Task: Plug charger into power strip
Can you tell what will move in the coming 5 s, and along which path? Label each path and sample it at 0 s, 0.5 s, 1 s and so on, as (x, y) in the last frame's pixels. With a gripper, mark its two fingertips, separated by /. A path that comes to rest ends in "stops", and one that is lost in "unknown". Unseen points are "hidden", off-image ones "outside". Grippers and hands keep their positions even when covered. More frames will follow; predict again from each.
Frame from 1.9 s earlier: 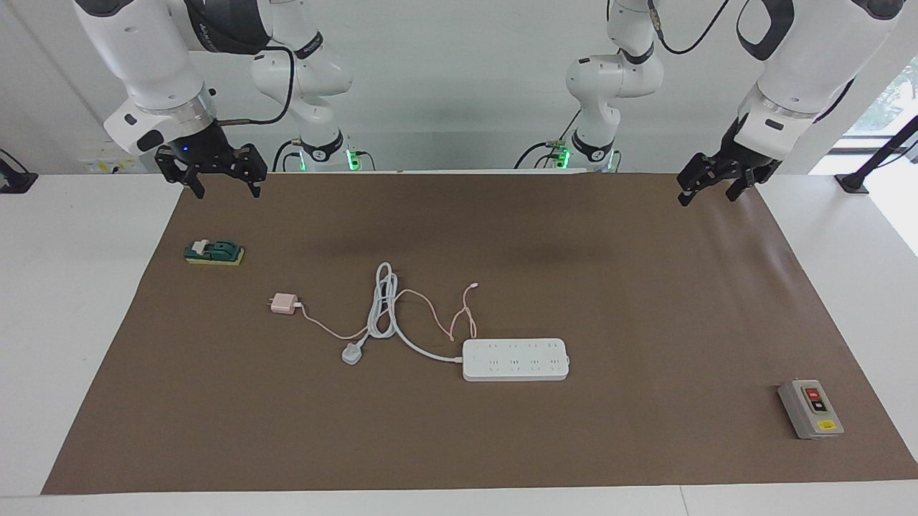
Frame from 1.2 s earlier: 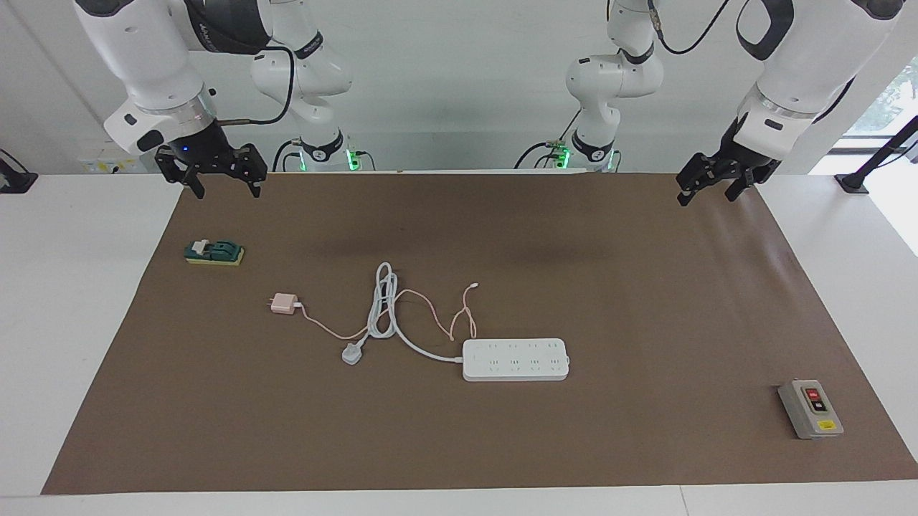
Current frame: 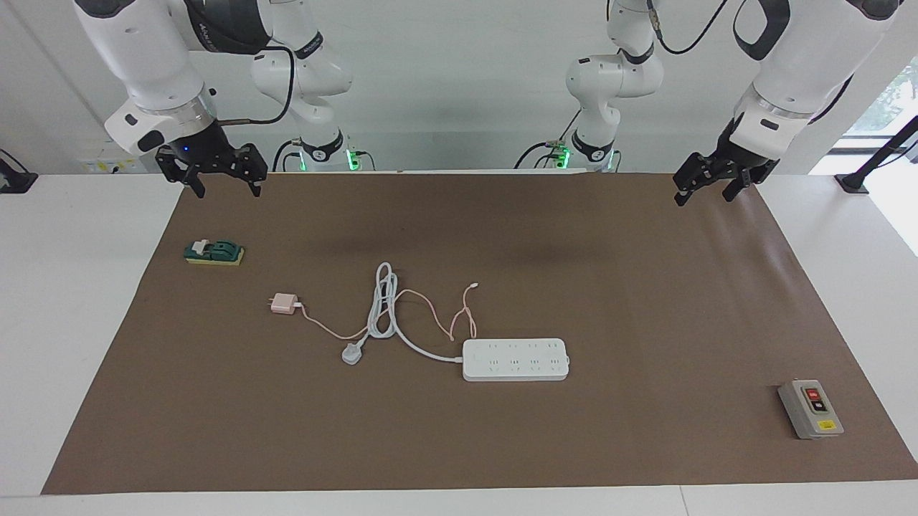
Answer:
robot's right gripper: (203, 193)/(255, 193) (201, 187)/(252, 187) (188, 186)/(236, 195) (194, 185)/(222, 212) (221, 185)/(214, 222) (249, 222)/(235, 260) (242, 243)/(232, 280) (256, 257)/(249, 295) (260, 277)/(250, 314) (269, 288)/(258, 326) (280, 285)/(271, 321)

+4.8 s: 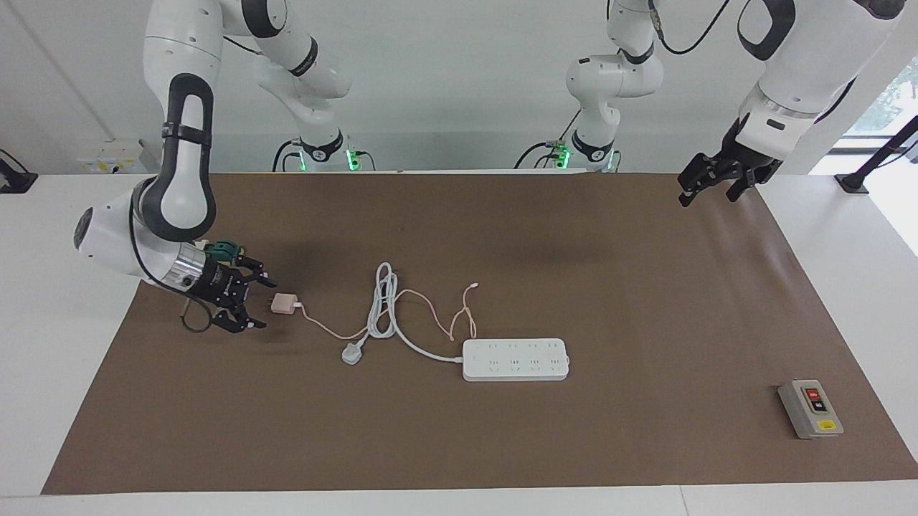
pink charger with cable: (284, 304) (284, 304) (284, 304) (284, 304) (285, 303) (285, 303) (285, 307) (304, 295) (364, 280) (421, 276) (475, 271)
robot's left gripper: (686, 202)/(730, 197) (686, 202)/(730, 197) (686, 202)/(730, 197) (686, 202)/(730, 197) (686, 202)/(730, 197) (686, 202)/(730, 197) (686, 202)/(730, 197) (686, 202)/(730, 197) (683, 202)/(727, 197) (669, 195)/(699, 199) (645, 202)/(664, 217)
robot's right gripper: (277, 287)/(267, 324) (283, 283)/(275, 319) (281, 287)/(270, 322) (283, 287)/(275, 319) (284, 290)/(278, 317) (284, 295)/(282, 312) (282, 304)/(279, 321) (296, 291)/(294, 310) (366, 271)/(363, 292) (428, 267)/(425, 288) (485, 262)/(482, 282)

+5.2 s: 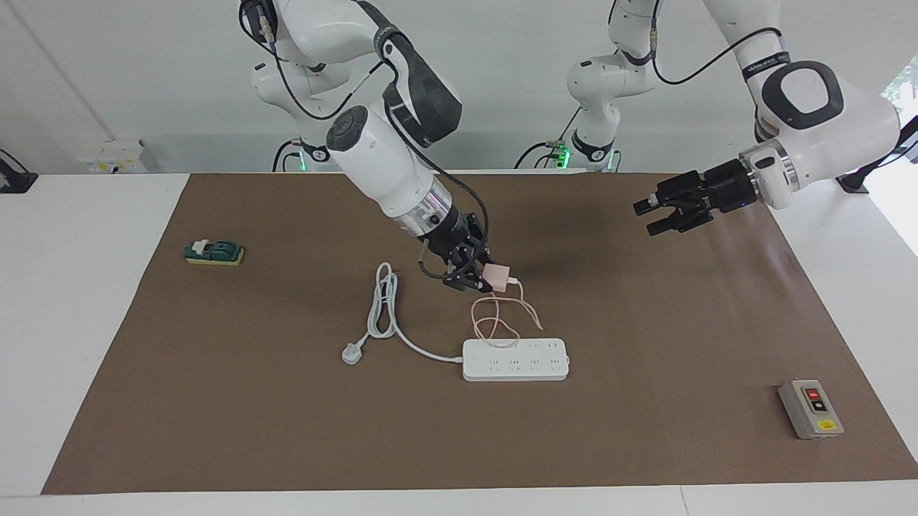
pink charger with cable: (495, 277) (506, 285) (536, 280) (547, 269) stops
robot's left gripper: (638, 210)/(651, 229) (620, 232)/(622, 256) (597, 262)/(594, 285) (589, 263)/(584, 289) (575, 258)/(571, 284) (571, 248)/(566, 274) (562, 249)/(558, 275) (560, 252)/(556, 276) (553, 253)/(550, 275) stops
robot's right gripper: (491, 268)/(487, 289) (506, 277)/(502, 297) (533, 273)/(530, 293) (541, 261)/(543, 280) stops

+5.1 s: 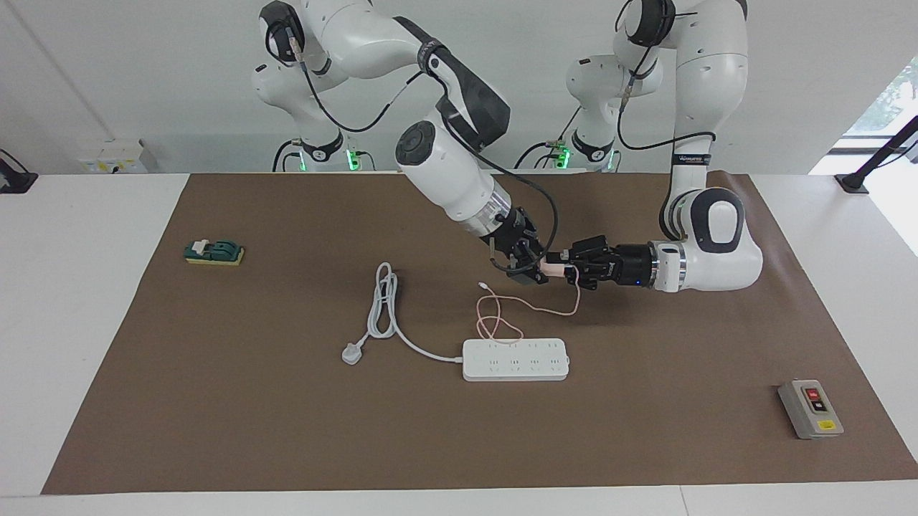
pink charger with cable: (552, 265) (554, 258) (558, 253) (544, 255) (568, 285) (571, 325) (567, 337) (570, 352) (566, 350) (563, 345) (555, 340)
robot's left gripper: (549, 259)/(548, 268) (551, 250)/(551, 260) (565, 247)/(571, 258) (539, 248)/(548, 260) (571, 282)/(576, 295) (574, 323)/(572, 334) (560, 346)/(558, 357) (575, 350)/(573, 362) (570, 348)/(567, 359) (566, 343)/(563, 354) (558, 339)/(557, 350)
robot's right gripper: (543, 256)/(544, 280) (516, 234)/(518, 274) (421, 228)/(435, 265) (309, 228)/(334, 252) (231, 218)/(272, 229) (203, 202)/(253, 207) (194, 198)/(244, 205) (190, 203)/(242, 205) stops

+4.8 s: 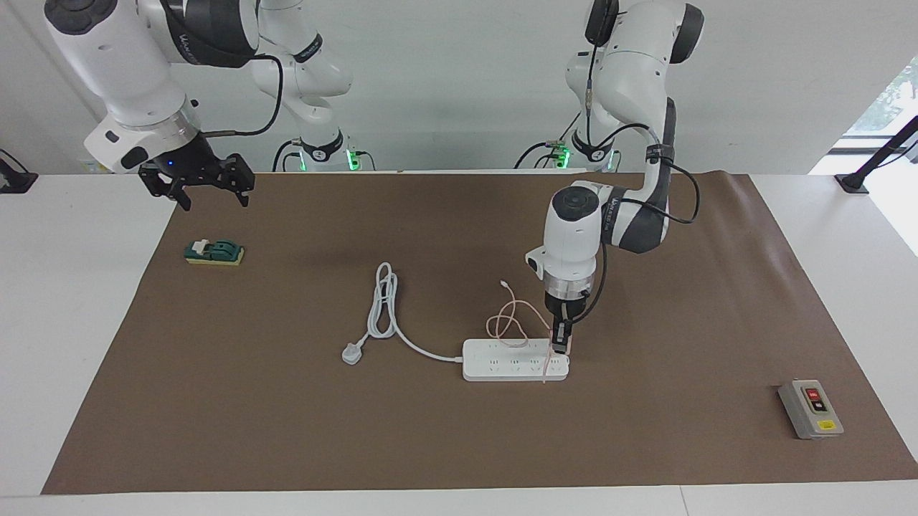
robot's left gripper: (562, 340)/(561, 351) (545, 334)/(545, 346) (542, 332)/(542, 344) (546, 331)/(547, 343) (557, 332)/(558, 344) stops

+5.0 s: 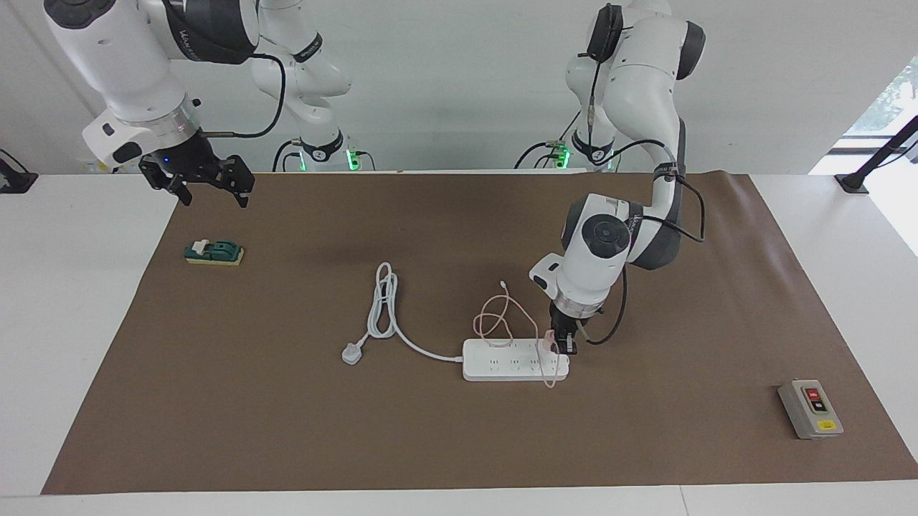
robot's left gripper: (554, 337)/(556, 349) (554, 337)/(557, 350) (554, 337)/(557, 350) (554, 337)/(557, 350) (554, 337)/(557, 350) (554, 334)/(558, 358) (558, 327)/(567, 365) (589, 320)/(603, 359) (617, 292)/(648, 329) (630, 285)/(673, 312) (655, 289)/(705, 295)

